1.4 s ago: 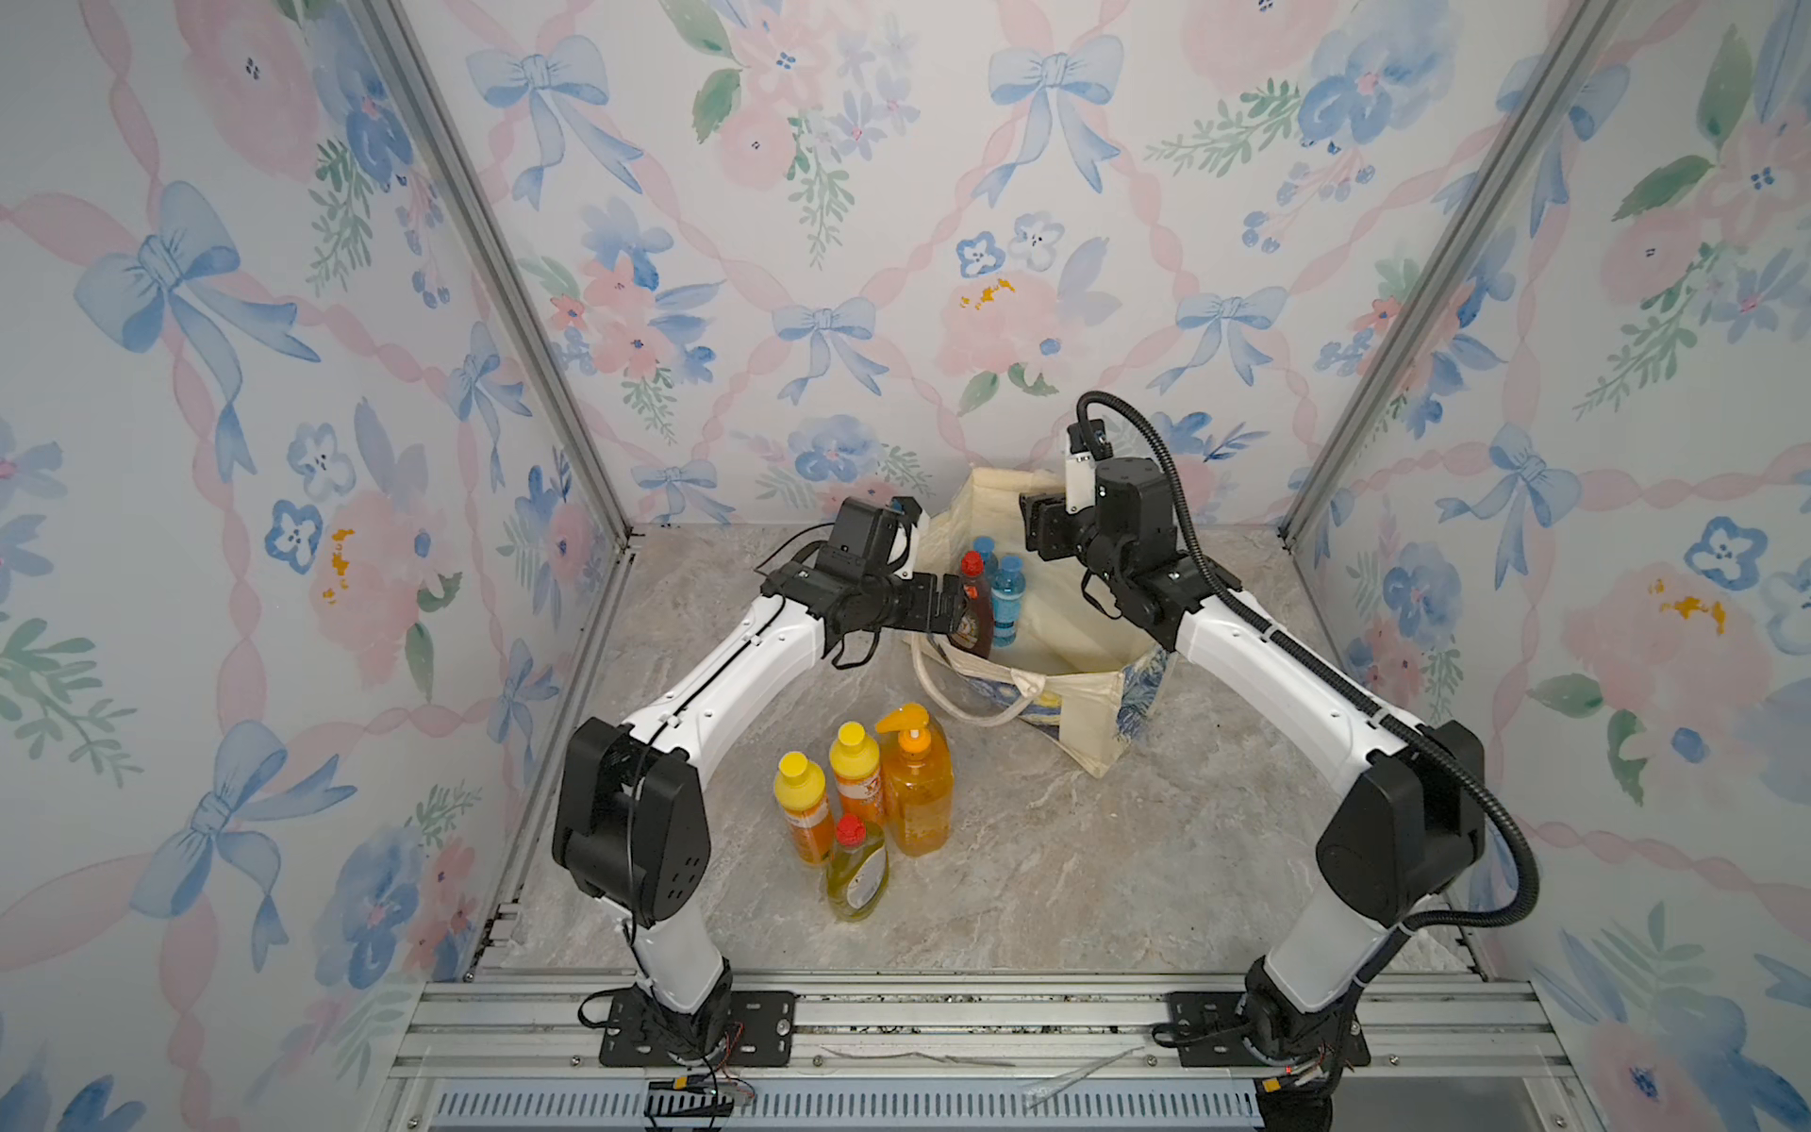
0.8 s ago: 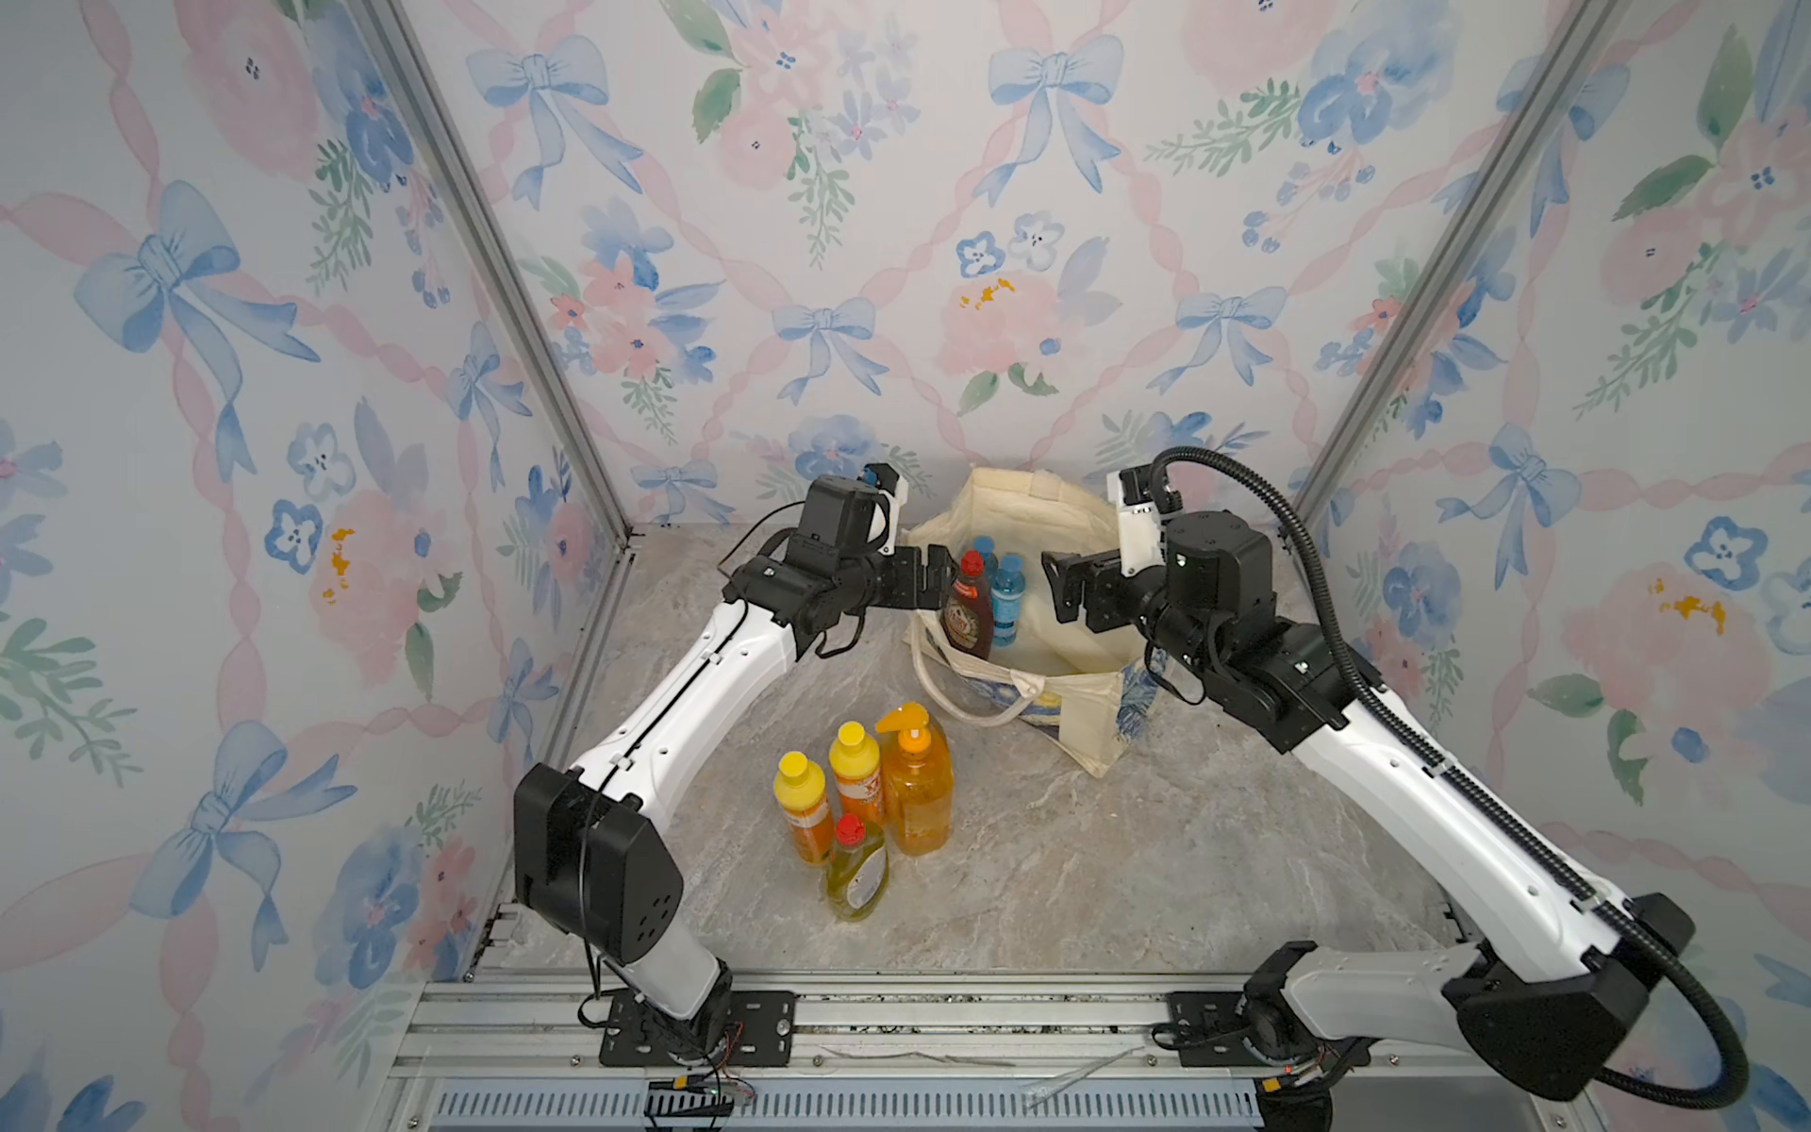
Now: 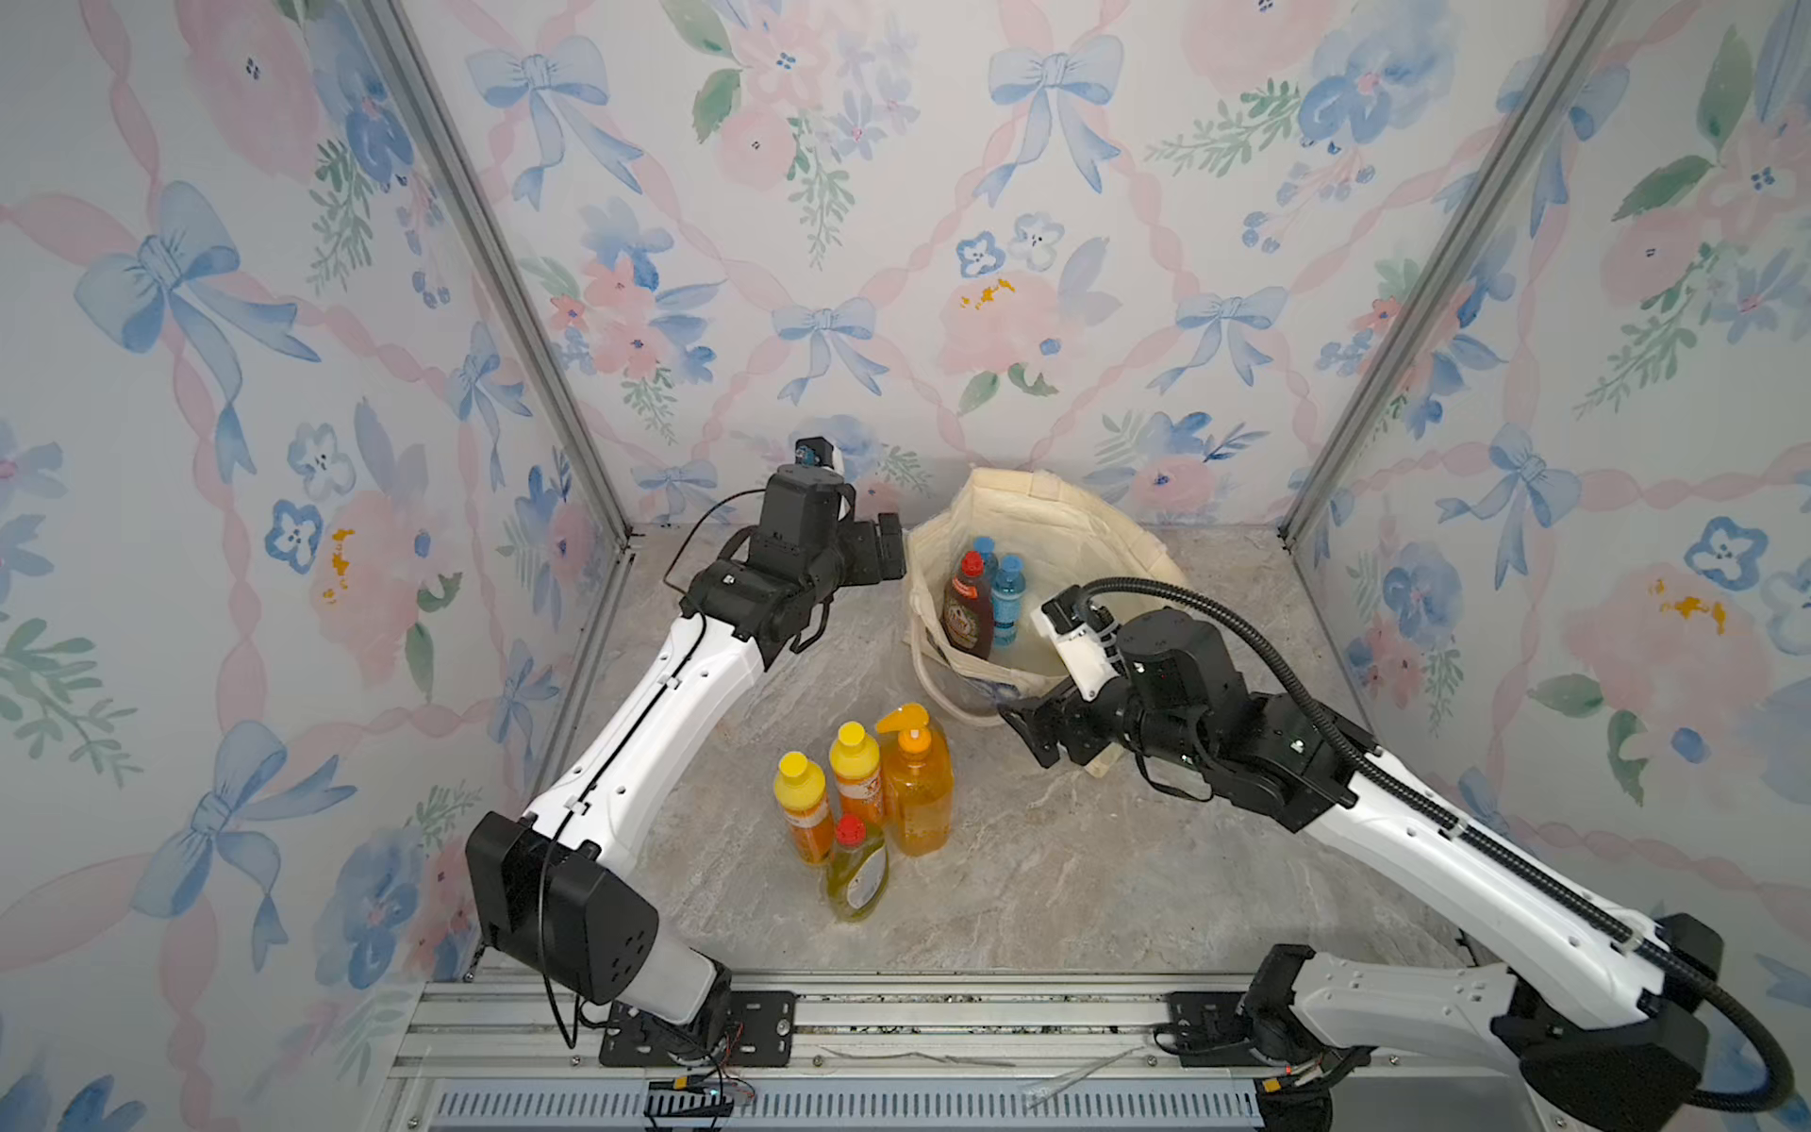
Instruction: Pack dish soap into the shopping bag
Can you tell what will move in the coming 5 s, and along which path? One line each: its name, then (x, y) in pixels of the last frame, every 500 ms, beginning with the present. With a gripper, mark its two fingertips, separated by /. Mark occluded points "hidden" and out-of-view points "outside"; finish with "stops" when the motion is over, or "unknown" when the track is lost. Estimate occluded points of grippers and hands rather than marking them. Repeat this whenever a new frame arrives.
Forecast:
green dish soap bottle with red cap: (855, 869) (855, 869) (855, 869) (855, 869) (853, 870) (852, 872) (853, 873) (853, 876) (852, 879) (869, 872) (899, 862)
robot's left gripper: (822, 538)/(898, 531) (797, 558)/(872, 547) (762, 561)/(838, 545) (744, 574)/(819, 555) stops
robot's right gripper: (1000, 709)/(1060, 662) (933, 820)/(968, 747) (870, 872)/(872, 787) (844, 894)/(830, 817) (849, 890)/(837, 836) (849, 894)/(837, 840) (848, 887)/(838, 836) (842, 875)/(836, 843) (841, 875)/(836, 844) (860, 869)/(858, 837) (890, 859)/(890, 827)

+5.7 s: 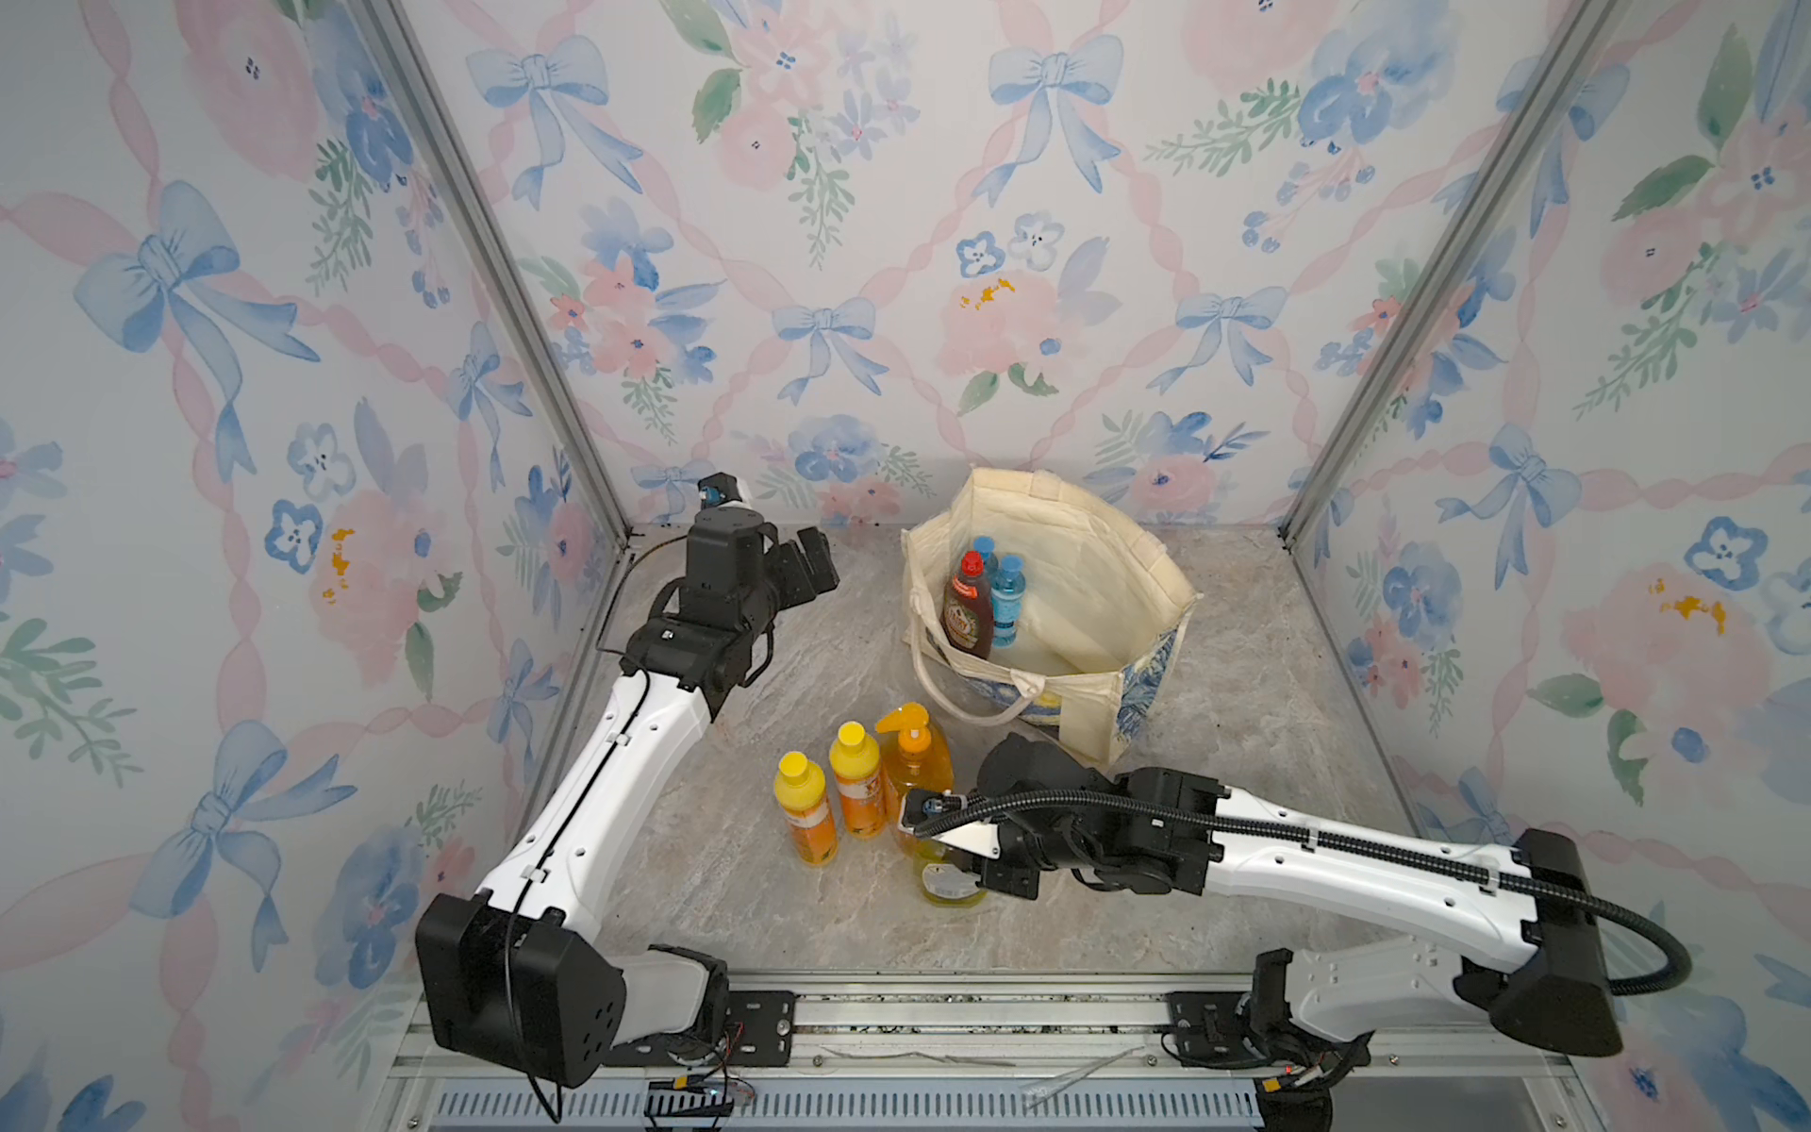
green dish soap bottle with red cap: (951, 863) (993, 807) (1036, 751) (1053, 647) (1069, 570) (1073, 581) (1061, 591) (1059, 607) (1044, 615) (1025, 624) (1009, 637)
robot's left gripper: (753, 564)/(823, 540) (782, 562)/(848, 539) (856, 572)/(918, 562) (877, 582)/(933, 575) (905, 598)/(944, 596) (899, 605)/(951, 603) (919, 613)/(951, 612) (929, 609)/(958, 607) (945, 620)/(966, 622) stops
robot's right gripper: (948, 856)/(952, 824) (1011, 812)/(1022, 783) (1041, 732)/(1060, 704) (1056, 607)/(1083, 583) (1080, 525)/(1109, 511) (1079, 544)/(1106, 534) (1063, 551)/(1089, 543) (1060, 565)/(1086, 558) (1042, 579)/(1068, 574) (1026, 588)/(1050, 584) (1010, 611)/(1032, 604)

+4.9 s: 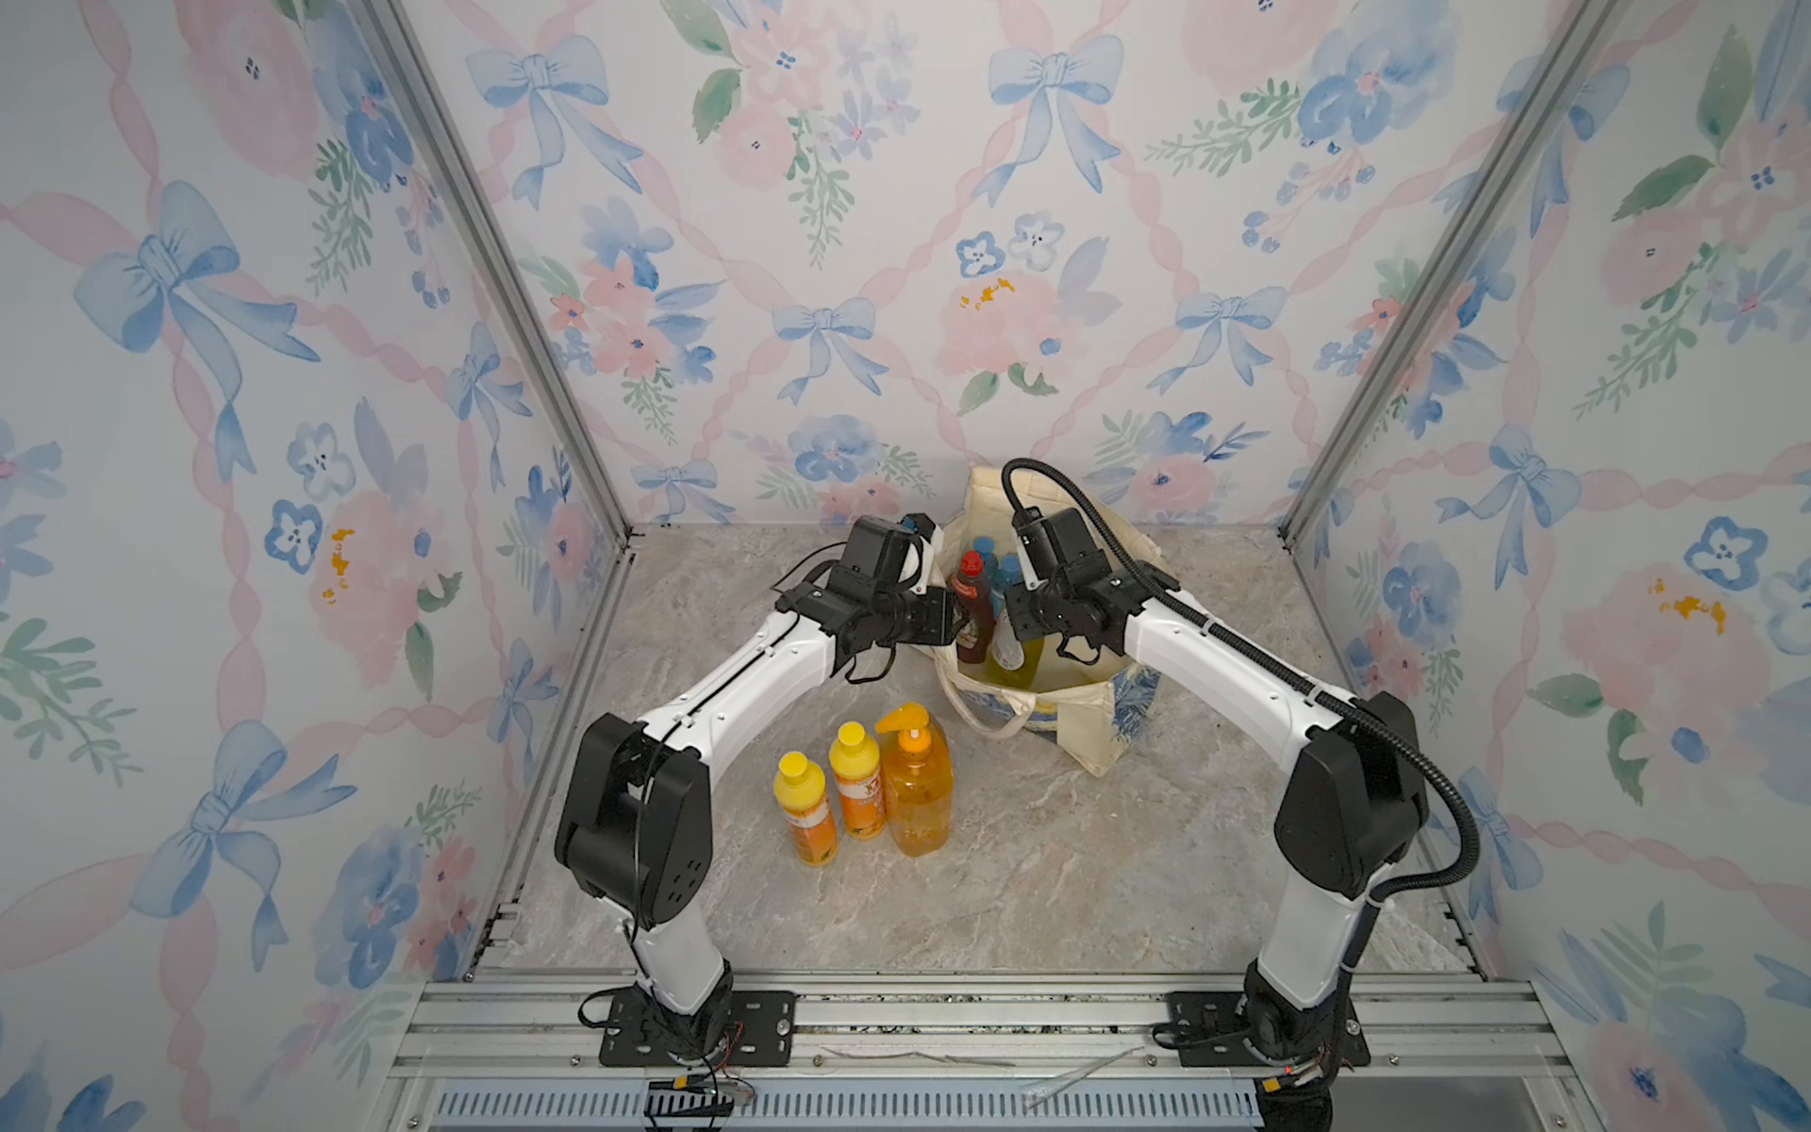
robot's right gripper: (1014, 606)/(1036, 599) (994, 609)/(1012, 598) (993, 604)/(1009, 591) (984, 611)/(997, 596) (988, 612)/(999, 593) (1010, 611)/(1023, 593) (1025, 604)/(1042, 588) (1020, 603)/(1038, 590) (1016, 597)/(1034, 585) (1011, 599)/(1031, 588) (997, 591)/(1034, 569)

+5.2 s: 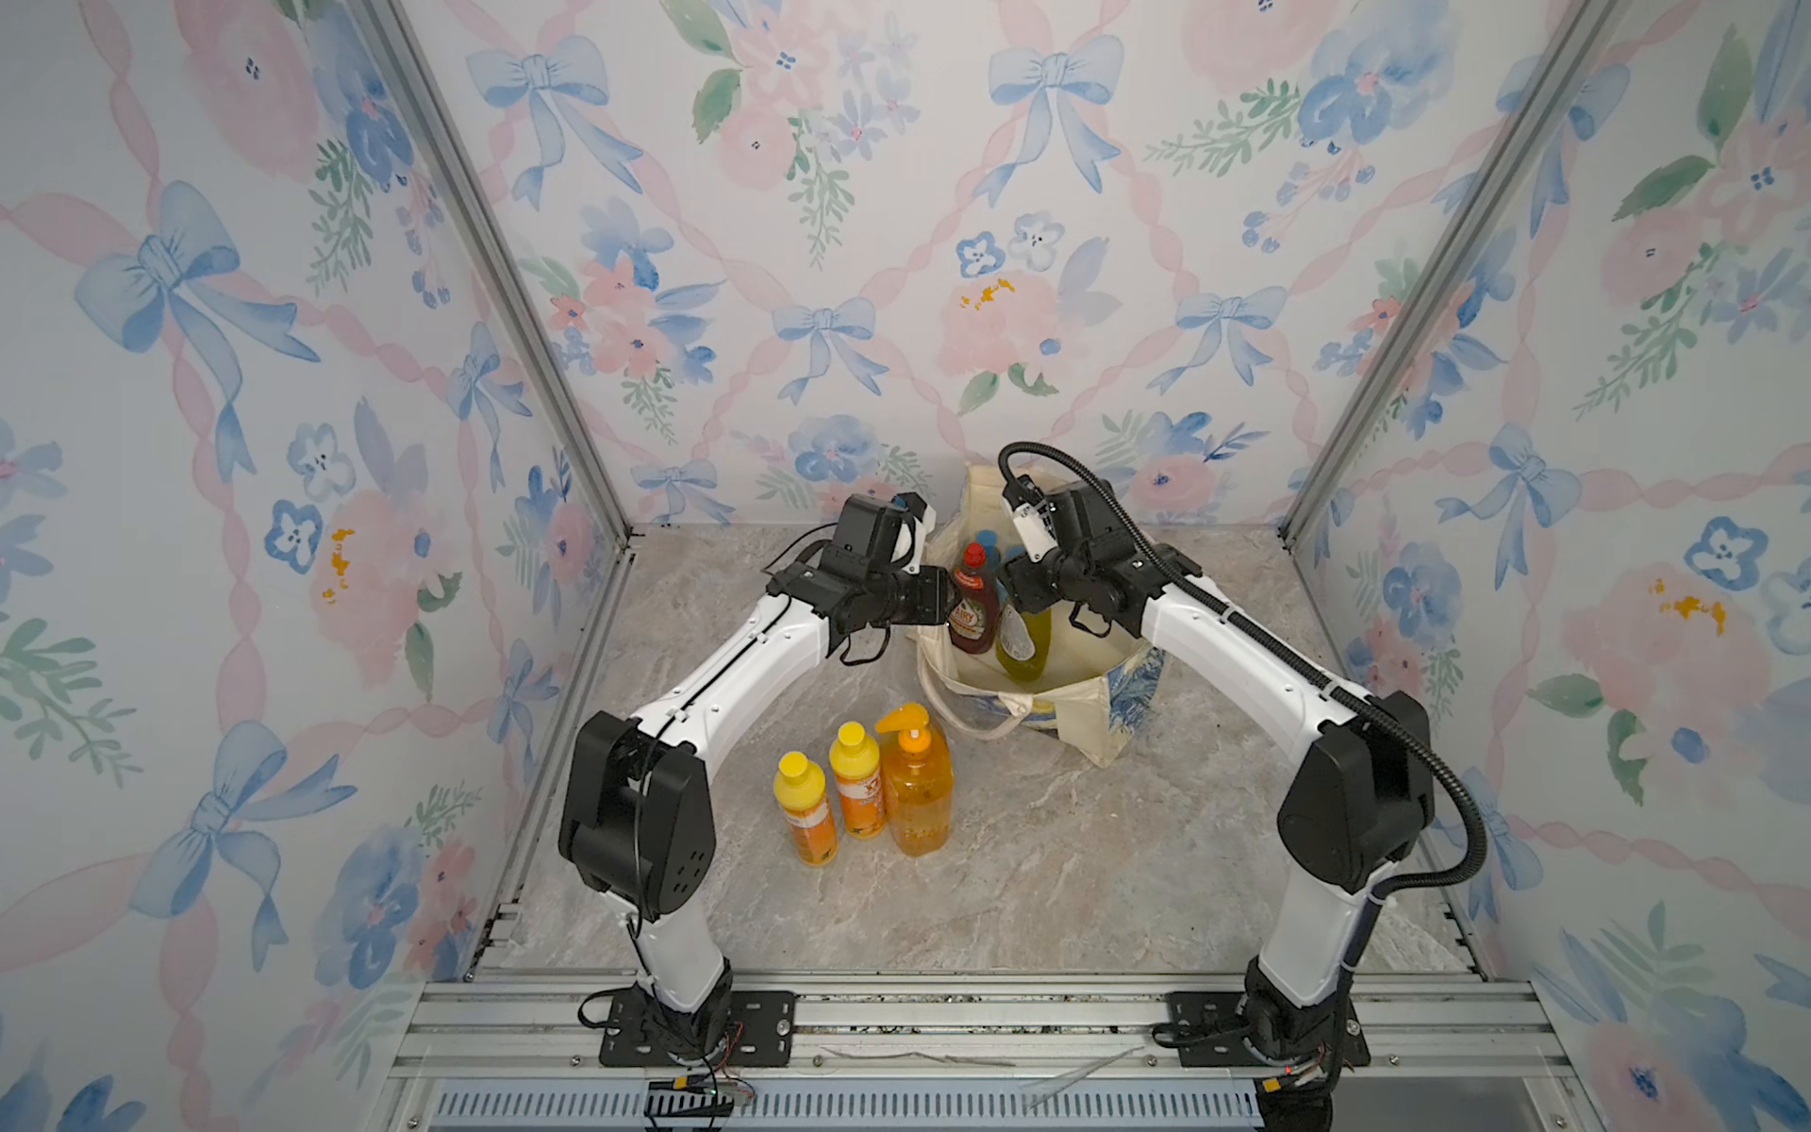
orange bottle with yellow cap: (806, 807) (806, 807) (806, 807) (806, 807) (806, 807) (806, 807) (806, 807) (806, 807) (806, 809) (802, 797) (794, 772)
robot's left gripper: (941, 597)/(962, 597) (931, 587)/(972, 587) (896, 566)/(959, 566) (776, 597)/(845, 576) (669, 614)/(737, 574) (640, 627)/(707, 582) (636, 629)/(702, 583) (634, 631)/(701, 586) (640, 632)/(706, 587) stops
robot's right gripper: (999, 575)/(1041, 552) (1014, 550)/(1072, 525) (987, 567)/(1056, 528) (881, 666)/(933, 592) (774, 781)/(804, 705) (783, 811)/(808, 733) (771, 825)/(790, 756) (768, 819)/(786, 761) (768, 814)/(780, 771) (770, 826)/(781, 782) (762, 789)/(773, 741)

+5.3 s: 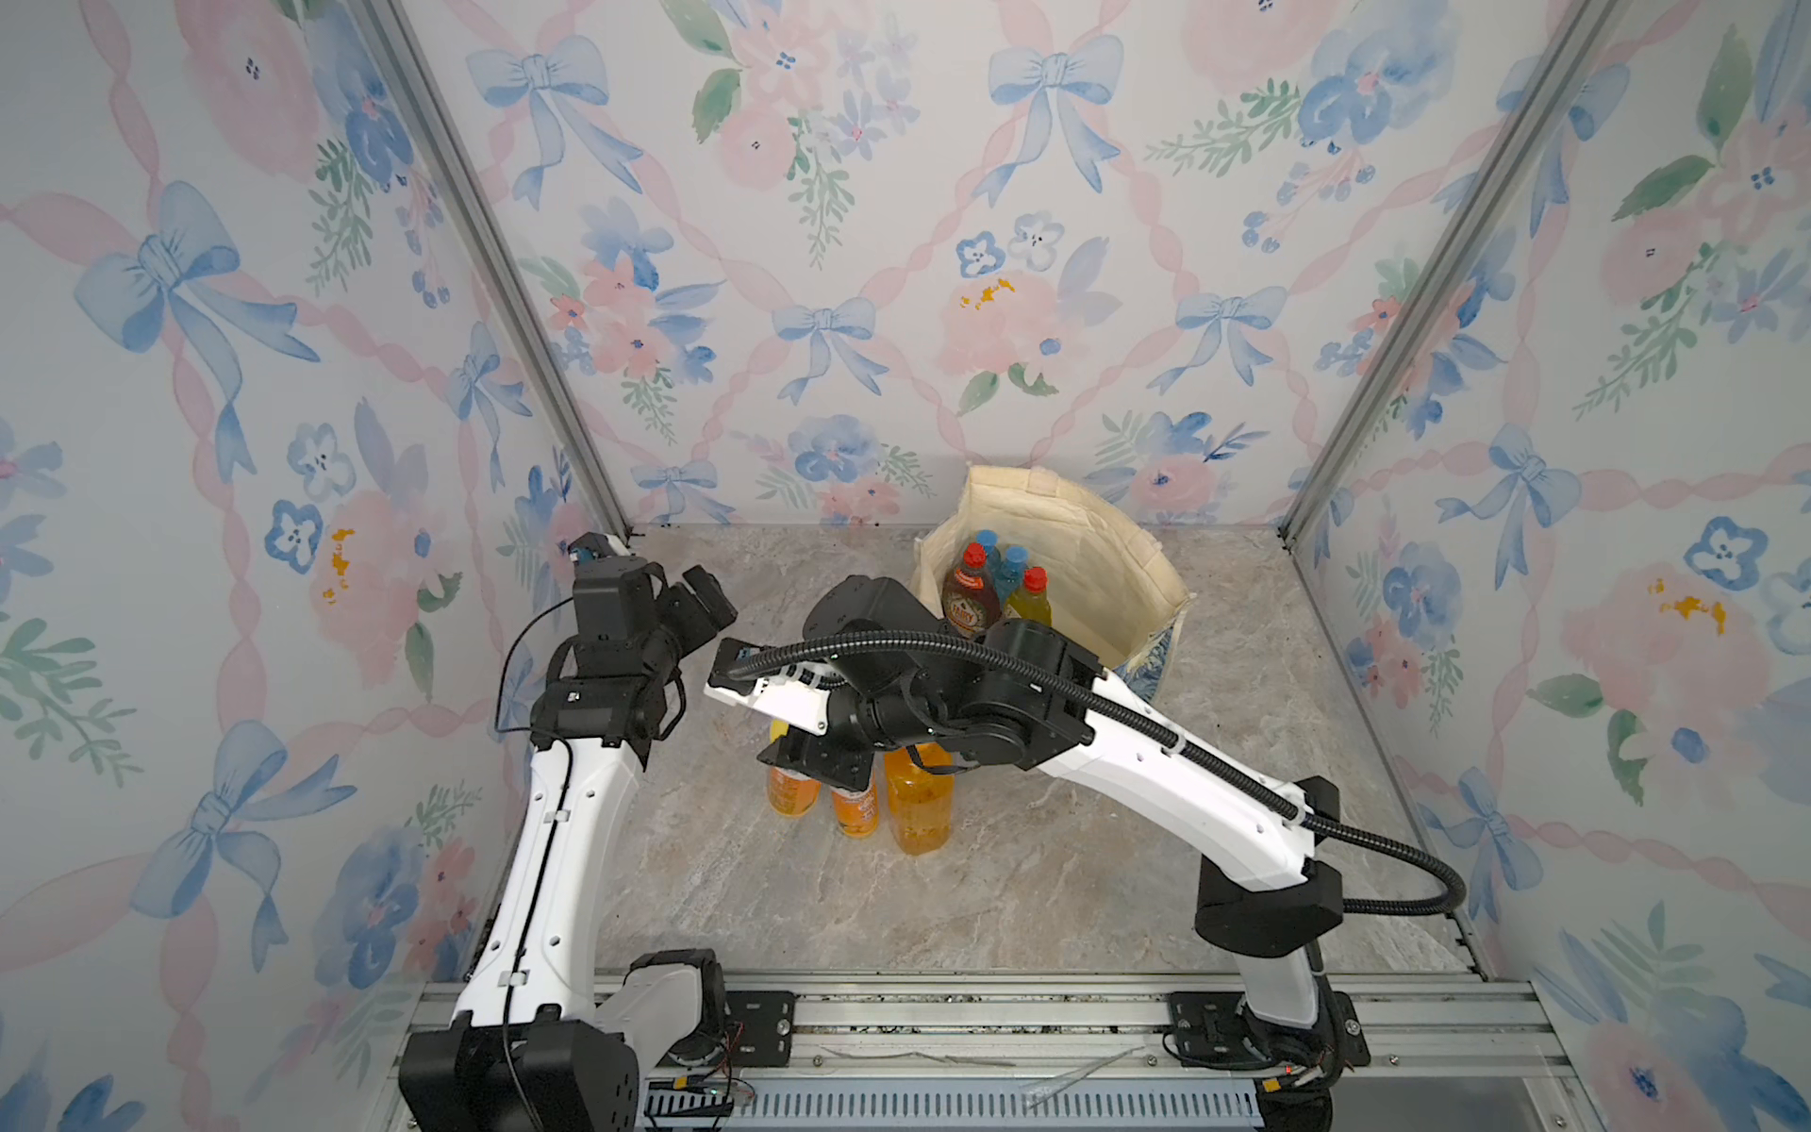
orange bottle with yellow cap: (789, 758) (834, 584) (1015, 484) (1124, 481) (1118, 504) (1092, 526) (1068, 545) (1054, 559) (1055, 563) stops
robot's left gripper: (648, 625)/(714, 582) (656, 624)/(721, 582) (766, 589)/(834, 566) (861, 604)/(923, 595) (897, 615)/(937, 608) (919, 615)/(931, 613) (934, 607)/(937, 606) (943, 603)/(945, 603) stops
robot's right gripper: (765, 751)/(779, 700) (805, 552)/(835, 508) (992, 426)/(1036, 395) (1113, 431)/(1155, 414) (1071, 445)/(1107, 433) (1053, 471)/(1086, 461) (1053, 473)/(1083, 467) (1039, 504)/(1067, 498) (1038, 516)/(1065, 509) (1038, 530)/(1064, 520) (1034, 536)/(1058, 527)

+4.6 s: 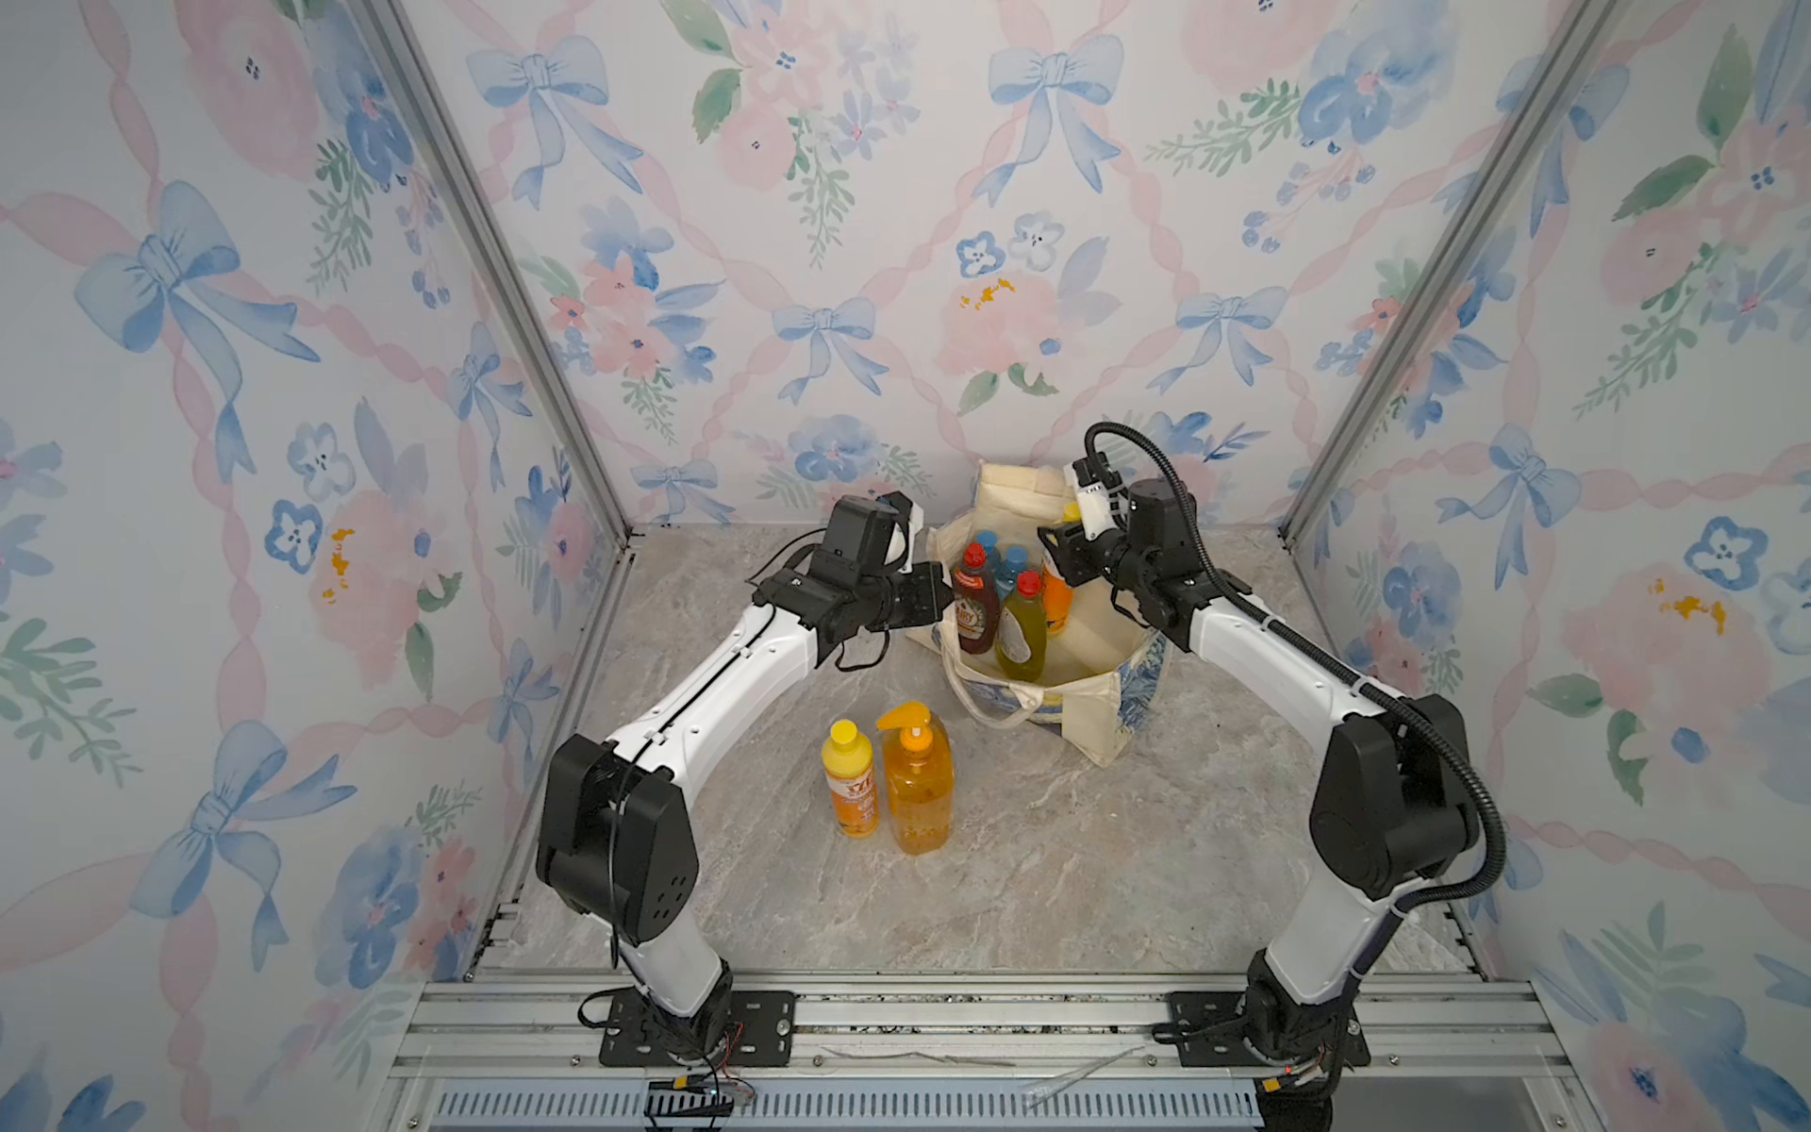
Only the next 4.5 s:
robot's right gripper: (1040, 530)/(1065, 520) (1033, 536)/(1057, 526) (1031, 535)/(1055, 527) (1036, 530)/(1060, 524) (1028, 536)/(1053, 529) (1039, 532)/(1066, 527) (1038, 535)/(1064, 532) (1029, 537)/(1069, 529) (1029, 527)/(1075, 518) (1036, 482)/(1089, 472)

